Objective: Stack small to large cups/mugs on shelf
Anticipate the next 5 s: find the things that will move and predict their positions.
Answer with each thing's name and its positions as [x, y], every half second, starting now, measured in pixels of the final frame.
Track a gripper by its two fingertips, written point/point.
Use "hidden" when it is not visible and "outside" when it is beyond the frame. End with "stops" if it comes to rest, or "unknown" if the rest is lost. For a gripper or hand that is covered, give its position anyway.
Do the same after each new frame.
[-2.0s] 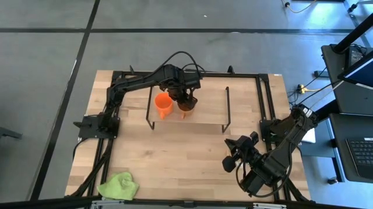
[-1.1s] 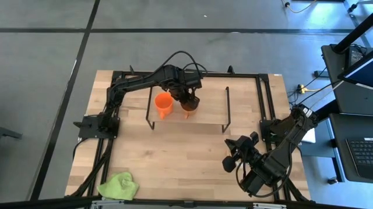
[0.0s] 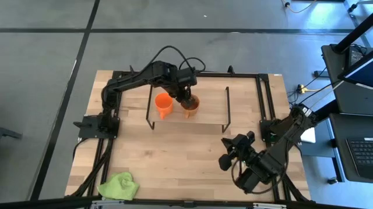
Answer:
robot's left gripper: [182, 96]/[184, 98] [177, 101]/[178, 104] [170, 115]/[170, 118] [169, 126]/[168, 129] [172, 128]/[170, 131] [178, 124]/[177, 127] [179, 121]/[178, 124] [179, 121]/[177, 124] [179, 121]/[177, 124] [178, 126]/[177, 128] [179, 126]/[178, 129]
robot's right gripper: [221, 140]/[223, 139] [202, 135]/[203, 134] [188, 120]/[189, 119] [195, 117]/[196, 116] [196, 114]/[196, 114] [194, 118]/[194, 117] [194, 115]/[194, 115] [195, 111]/[195, 111] [196, 110]/[196, 110] [187, 120]/[189, 119] [184, 113]/[186, 110]

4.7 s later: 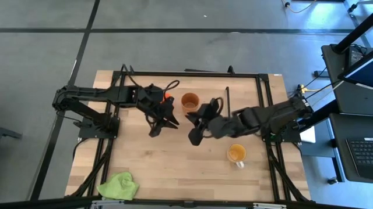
robot's left gripper: [179, 125]/[178, 128] [178, 126]/[178, 129] [165, 132]/[164, 136] [158, 141]/[156, 144] [148, 123]/[146, 127] [143, 119]/[142, 122] [141, 119]/[141, 122] [140, 122]/[139, 125] stops
robot's right gripper: [186, 116]/[187, 114] [183, 114]/[184, 111] [179, 127]/[179, 124] [184, 123]/[184, 120] [229, 109]/[230, 107] [235, 142]/[236, 140] [250, 153]/[252, 152] [247, 152]/[253, 151] [243, 152]/[250, 151] stops

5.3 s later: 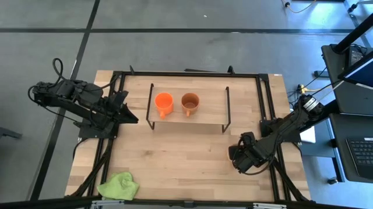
white mug with yellow interior: [236, 154] hidden hidden hidden hidden [231, 154] [228, 152] [223, 146] [218, 130] [216, 115] [215, 109]
robot's right gripper: [242, 151]/[248, 150] [239, 151]/[245, 151] [240, 149]/[247, 147] [241, 148]/[246, 148] [240, 150]/[242, 150] [239, 151]/[240, 150] [239, 151]/[240, 151] [231, 142]/[232, 142] [224, 125]/[225, 125] [223, 109]/[224, 108] [222, 102]/[224, 102]

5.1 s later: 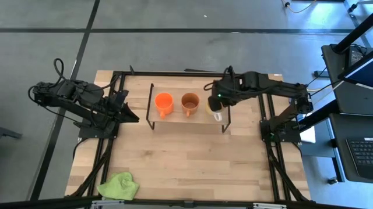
robot's right gripper: [222, 102]/[224, 102] [223, 102]/[224, 102] [222, 103]/[223, 103] [221, 104]/[223, 104] [221, 105]/[223, 105] [218, 97]/[220, 96] [218, 100]/[220, 99] [219, 94]/[219, 94] [220, 122]/[220, 122] [224, 125]/[224, 125] [232, 124]/[232, 124]

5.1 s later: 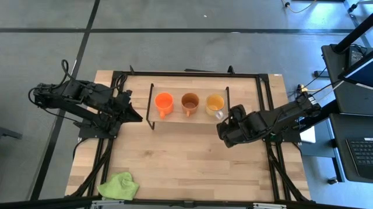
robot's right gripper: [232, 122]/[232, 122] [228, 118]/[228, 118] [224, 116]/[224, 116] [227, 115]/[227, 115] [225, 116]/[225, 116] [221, 117]/[221, 117] [219, 117]/[219, 117] [218, 117]/[218, 117] [217, 118]/[217, 118] [216, 117]/[216, 117] [221, 114]/[223, 114]

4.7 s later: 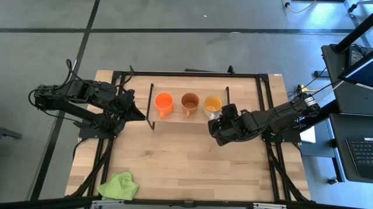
robot's left gripper: [146, 118]/[145, 120] [146, 118]/[145, 119] [148, 119]/[147, 121] [141, 110]/[141, 112] [129, 114]/[127, 115] [104, 110]/[102, 112] [108, 118]/[106, 119] [106, 112]/[105, 113] [99, 110]/[97, 112] [117, 120]/[116, 121] [133, 129]/[132, 130]
robot's right gripper: [220, 116]/[220, 116] [224, 108]/[225, 107] [225, 93]/[226, 92] [234, 100]/[234, 98] [243, 128]/[243, 126] [258, 124]/[256, 121] [252, 129]/[251, 127] [265, 125]/[263, 124] [271, 123]/[270, 121] [266, 124]/[265, 123] [260, 129]/[259, 127]

